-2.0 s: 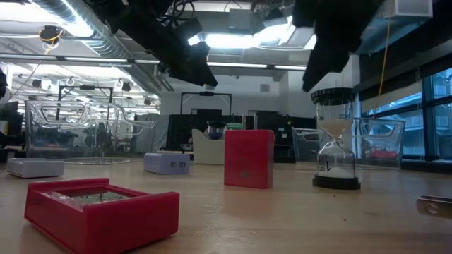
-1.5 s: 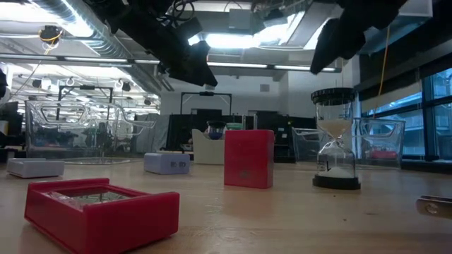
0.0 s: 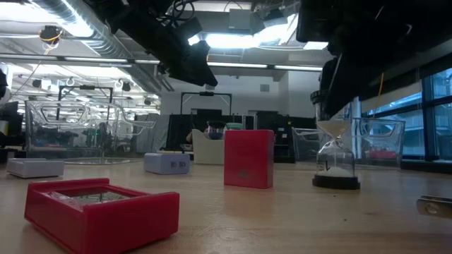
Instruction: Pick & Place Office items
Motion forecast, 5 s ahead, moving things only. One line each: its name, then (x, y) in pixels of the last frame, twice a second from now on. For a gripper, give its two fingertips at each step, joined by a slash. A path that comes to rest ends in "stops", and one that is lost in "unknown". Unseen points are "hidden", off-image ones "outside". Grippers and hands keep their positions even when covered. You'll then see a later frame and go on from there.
black hourglass with white sand: (335, 138) (300, 110) (269, 102) (261, 122) hidden hidden hidden hidden hidden hidden hidden
robot's right gripper: (326, 118)/(320, 126) (283, 79)/(287, 87) (253, 86)/(261, 91) (254, 116)/(263, 118) (255, 126)/(265, 128) (250, 134)/(259, 135) (248, 129)/(261, 131) (268, 87)/(279, 93) (291, 41)/(292, 59) (381, 37)/(391, 70) outside

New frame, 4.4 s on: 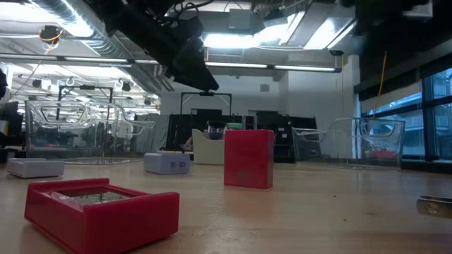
black hourglass with grey sand: hidden hidden hidden hidden (445, 128) (368, 115) (292, 102) (261, 114) (262, 127) (262, 133) (262, 134)
robot's left gripper: (209, 90)/(217, 88) (209, 89)/(216, 88) (209, 89)/(215, 88) (208, 89)/(214, 89) (207, 89)/(214, 89) (202, 88)/(212, 89) (184, 58)/(197, 59) (174, 65)/(187, 67) (172, 67)/(187, 66) stops
robot's right gripper: (355, 38)/(363, 68) outside outside outside (445, 111)/outside (308, 77)/(320, 84) (266, 79)/(277, 83) (262, 104)/(270, 105) (261, 116)/(269, 116) (257, 125)/(266, 125) (258, 126)/(267, 126)

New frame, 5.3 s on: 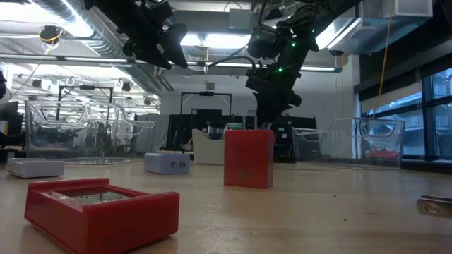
robot's left gripper: (171, 68)/(186, 67) (171, 68)/(186, 67) (170, 69)/(186, 69) (169, 70)/(185, 70) (169, 70)/(185, 70) (169, 70)/(184, 70) (168, 72)/(183, 72) (168, 72)/(183, 72) (169, 71)/(184, 70) (169, 70)/(184, 66) (170, 63)/(184, 56)
robot's right gripper: (258, 126)/(267, 126) (256, 125)/(265, 126) (257, 125)/(266, 126) (255, 127)/(264, 128) (255, 127)/(265, 128) (252, 124)/(262, 126) (268, 87)/(276, 91) (362, 72)/(364, 72) (447, 74)/outside outside outside

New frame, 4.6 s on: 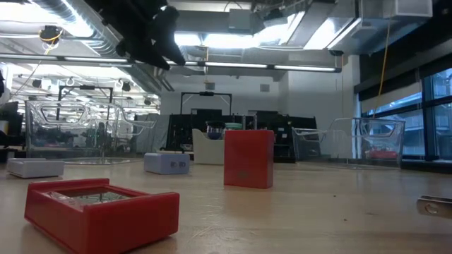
red rectangular box: hidden hidden hidden hidden hidden hidden hidden (356, 106) (350, 117) (346, 133) (337, 144)
robot's left gripper: (169, 69)/(184, 64) (170, 61)/(184, 55) stops
robot's right gripper: outside outside outside outside outside outside outside (346, 106)/(354, 110) (337, 110)/(347, 109) (350, 142)/(359, 139) (336, 149)/(345, 148)

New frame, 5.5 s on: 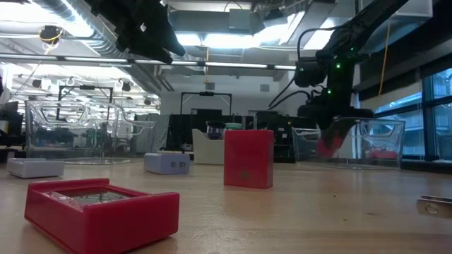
red rectangular box: (331, 144) (329, 148) (328, 153) stops
red rectangular box: (249, 159) (249, 159) (249, 159) (249, 159) (249, 159) (249, 159) (249, 159) (247, 159) (278, 107) (302, 84) (316, 106)
robot's right gripper: (327, 148)/(337, 147) (321, 145)/(334, 145) (311, 93)/(322, 94) (283, 49)/(290, 62) (253, 65)/(259, 83) (236, 113)/(251, 124) (233, 165)/(251, 163) (228, 151)/(239, 153) (240, 116)/(248, 121) (306, 74)/(312, 75) (337, 107)/(344, 104)

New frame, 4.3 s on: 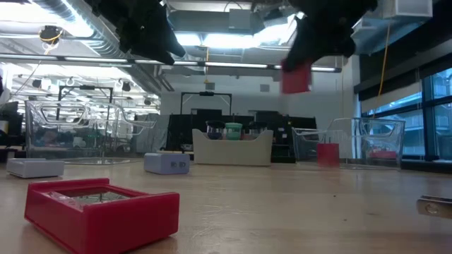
red rectangular box: (296, 75) (310, 97) (324, 119) (337, 140) (341, 152) (338, 155) stops
robot's right gripper: (283, 72)/(289, 75) (328, 92)/(335, 90) (329, 124)/(336, 123) (328, 138)/(335, 137) (333, 147)/(341, 147) (331, 147)/(340, 148) (326, 142)/(337, 142) (327, 105)/(338, 104) (313, 66)/(322, 77) outside/(372, 7) outside

